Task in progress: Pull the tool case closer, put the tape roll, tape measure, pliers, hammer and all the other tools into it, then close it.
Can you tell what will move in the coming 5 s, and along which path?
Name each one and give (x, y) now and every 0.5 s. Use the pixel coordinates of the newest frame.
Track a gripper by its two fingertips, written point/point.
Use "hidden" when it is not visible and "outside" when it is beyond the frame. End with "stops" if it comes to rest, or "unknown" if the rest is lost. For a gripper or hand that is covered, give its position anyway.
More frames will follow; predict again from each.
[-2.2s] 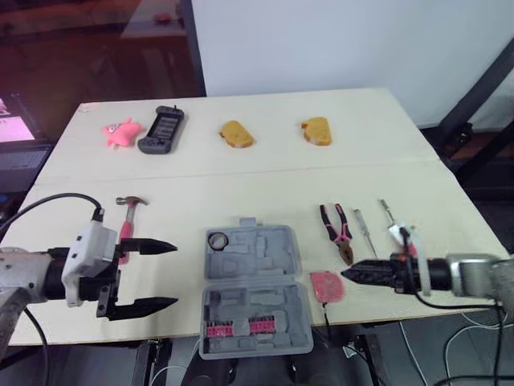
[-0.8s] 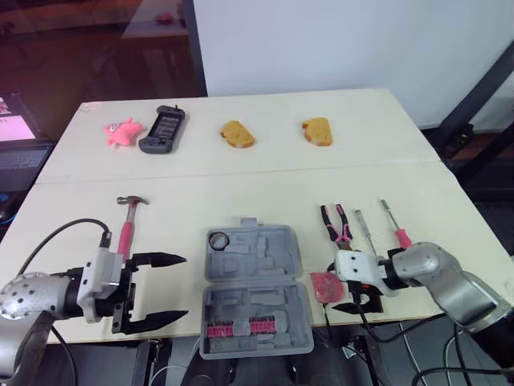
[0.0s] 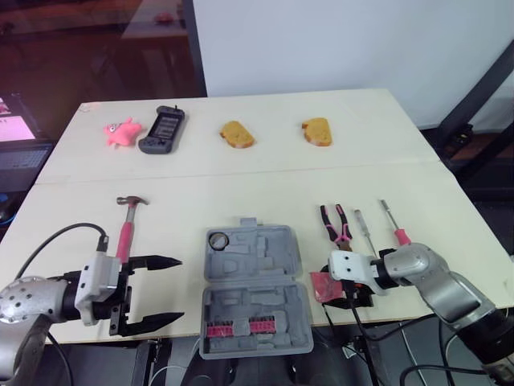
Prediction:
pink tape measure: (327, 287) (312, 236) (298, 237) (284, 238) (273, 240) stops
left gripper: (182, 263)/(185, 313) (174, 265)/(181, 313) (171, 264)/(179, 310) (167, 262)/(178, 307) (165, 261)/(177, 306) (167, 259)/(178, 304) (169, 253)/(179, 298) (170, 249)/(179, 293) (171, 249)/(180, 293) (169, 247)/(178, 291) (167, 245)/(176, 288)
right gripper: (320, 273)/(322, 303) (306, 219)/(308, 252) (293, 222)/(294, 252) (279, 224)/(280, 252) (269, 227)/(269, 253) (269, 223)/(270, 259) (262, 203)/(259, 232) (267, 222)/(265, 245) (274, 224)/(271, 241) (275, 221)/(272, 237) (274, 218)/(272, 234)

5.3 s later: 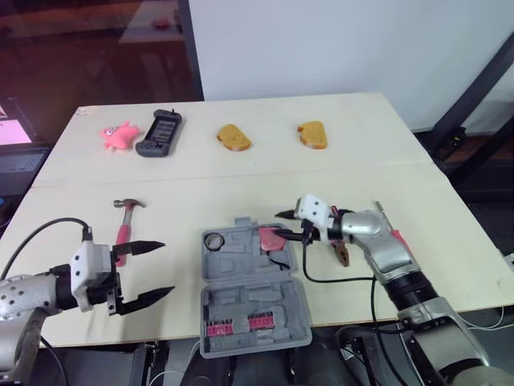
pink tape measure: (271, 239) (271, 239) (271, 239) (276, 239) (277, 239) (287, 240) stops
pink and black pliers: (335, 235) (335, 236) (335, 236) (340, 237) (341, 237) (352, 241) (351, 240) stops
grey tool case: (253, 289) (253, 289) (253, 289) (256, 289) (257, 289) (264, 288) stops
black tape roll: (214, 241) (214, 241) (214, 241) (218, 240) (218, 240) (229, 238) stops
thin clear tester screwdriver: hidden (362, 236) (362, 236) (368, 237) (369, 237) (382, 242) (379, 241) stops
left gripper: (166, 244)/(175, 286) (89, 232)/(112, 260) (25, 251)/(56, 270) (58, 235)/(83, 261) (137, 219)/(150, 254) (180, 218)/(183, 260) (222, 205)/(218, 249) (233, 201)/(230, 244) (221, 203)/(223, 245) (214, 206)/(218, 247) (215, 204)/(220, 246)
right gripper: (274, 216)/(271, 232) (367, 210)/(351, 237) (443, 213)/(415, 231) (425, 211)/(400, 229) (391, 211)/(370, 237) (381, 217)/(361, 248) (410, 256)/(381, 278) (403, 260)/(373, 275) (372, 243)/(348, 258) (351, 240)/(335, 257) (352, 240)/(345, 253)

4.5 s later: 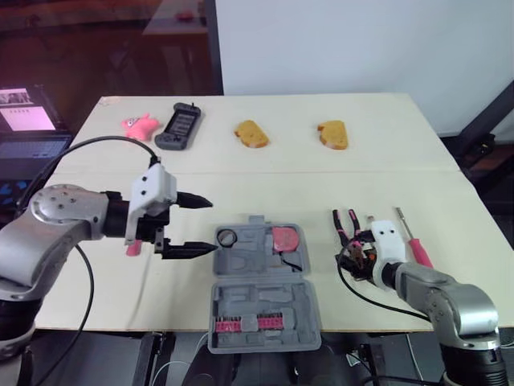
pink tape measure: (285, 239) (284, 239) (284, 239) (281, 238) (278, 238) (279, 238) (279, 238) (278, 238) (276, 238) stops
pink and black pliers: (349, 239) (349, 239) (347, 237) (316, 234) (284, 231) (264, 242) (249, 255) (245, 260) stops
black tape roll: (226, 237) (226, 237) (226, 237) (223, 238) (220, 239) (220, 238) (221, 238) (219, 238) stops
left gripper: (214, 206)/(218, 247) (215, 204)/(220, 246) (215, 203)/(221, 245) (189, 213)/(198, 251) (162, 222)/(174, 258) (151, 234)/(166, 269) (145, 243)/(163, 279) (144, 242)/(162, 278) (147, 240)/(164, 276) (150, 239)/(167, 274) (151, 239)/(168, 275)
right gripper: (351, 240)/(335, 257) (352, 240)/(345, 253) (352, 239)/(346, 252) (328, 231)/(325, 244) (304, 223)/(304, 237) (281, 233)/(281, 246) (262, 246)/(262, 258) (255, 247)/(254, 258) (248, 231)/(247, 252) (242, 215)/(239, 245) (239, 221)/(236, 249)

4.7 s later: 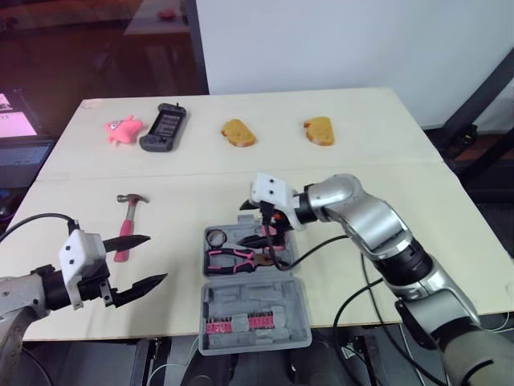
left gripper: (151, 238)/(168, 273) (152, 240)/(168, 276) (153, 241)/(168, 278) (153, 243)/(169, 280) (156, 244)/(170, 281) (153, 243)/(169, 280) (154, 253)/(165, 283) (154, 262)/(161, 286) (158, 272)/(161, 288) (178, 278)/(180, 287) (198, 285)/(199, 286)
right gripper: (239, 209)/(236, 243) (239, 229)/(236, 253) (238, 248)/(236, 262) (238, 268)/(235, 272) (238, 260)/(236, 264) (242, 249)/(240, 253) (267, 250)/(266, 254) (293, 250)/(291, 254) (312, 253)/(310, 256) (304, 263)/(303, 266) (297, 273)/(296, 276)

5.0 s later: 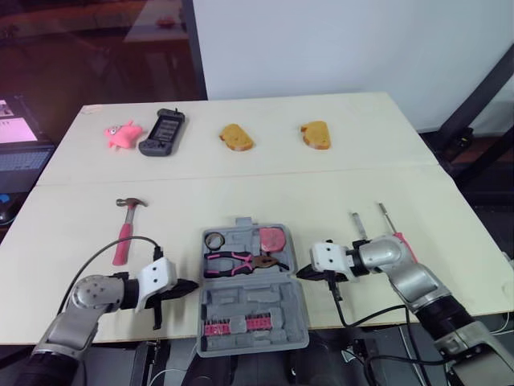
pink tape measure: (272, 240) (273, 239) (275, 233) (269, 223) (271, 219) stops
pink and black pliers: (240, 263) (241, 262) (243, 254) (239, 244) (241, 239) stops
grey tool case: (251, 289) (252, 288) (251, 277) (251, 265) (252, 261) (249, 256) stops
black tape roll: (214, 240) (216, 240) (219, 231) (214, 224) (216, 220) stops
left gripper: (198, 285)/(199, 286) (207, 281)/(207, 283) (211, 268)/(211, 270) (210, 261)/(210, 262) (211, 255)/(211, 257) (211, 247)/(211, 249) (209, 249)/(209, 251) (206, 250)/(206, 252) (194, 246)/(195, 249) (123, 235)/(142, 254) (52, 236)/(82, 256)
right gripper: (297, 273)/(296, 276) (292, 273)/(290, 275) (288, 267)/(287, 270) (285, 253)/(284, 254) (285, 249)/(284, 251) (284, 248)/(283, 249) (283, 247)/(281, 248) (282, 246)/(280, 248) (283, 246)/(281, 249) (349, 226)/(339, 246) (410, 213)/(392, 234)

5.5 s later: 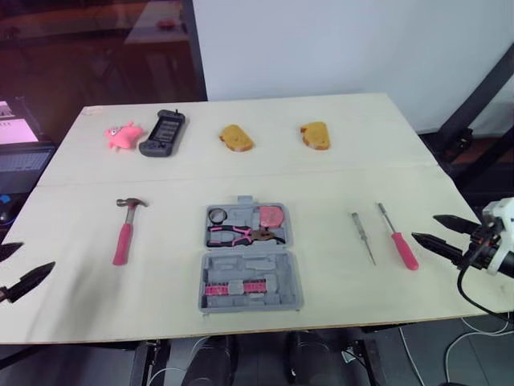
pink tape measure: (271, 217) (279, 217) (285, 218) (281, 216) (282, 216) (282, 216) (282, 216) (282, 216) (279, 215) (278, 215) (275, 214)
pink and black pliers: (241, 236) (248, 236) (253, 236) (250, 233) (251, 233) (251, 233) (251, 233) (251, 233) (248, 233) stops
grey tool case: (250, 257) (256, 257) (260, 257) (257, 254) (259, 254) (259, 254) (259, 254) (259, 254) (256, 254) stops
black tape roll: (217, 216) (225, 214) (230, 213) (226, 212) (227, 211) (227, 211) (227, 211) (227, 211) (224, 211) (222, 211) (220, 212)
thin clear tester screwdriver: (363, 237) (373, 241) (381, 244) (374, 240) (377, 240) (377, 240) (377, 240) (377, 236) (373, 227) (305, 234) (270, 251)
left gripper: (24, 243)/(56, 262) (76, 220)/(98, 248) (167, 196)/(174, 235) (226, 189)/(222, 233) (215, 201)/(218, 245) (216, 202)/(224, 246) (217, 203)/(230, 247) (211, 206)/(225, 248) (193, 207)/(209, 246) (154, 220)/(173, 253) (152, 236)/(170, 271)
right gripper: (432, 216)/(411, 233) (406, 193)/(390, 220) (382, 211)/(367, 248) (424, 244)/(395, 272) (404, 220)/(373, 233) (390, 215)/(370, 236) (375, 210)/(367, 239) (375, 232)/(372, 237) (369, 222)/(366, 226) (298, 228)/(297, 235) (267, 246)/(267, 254)

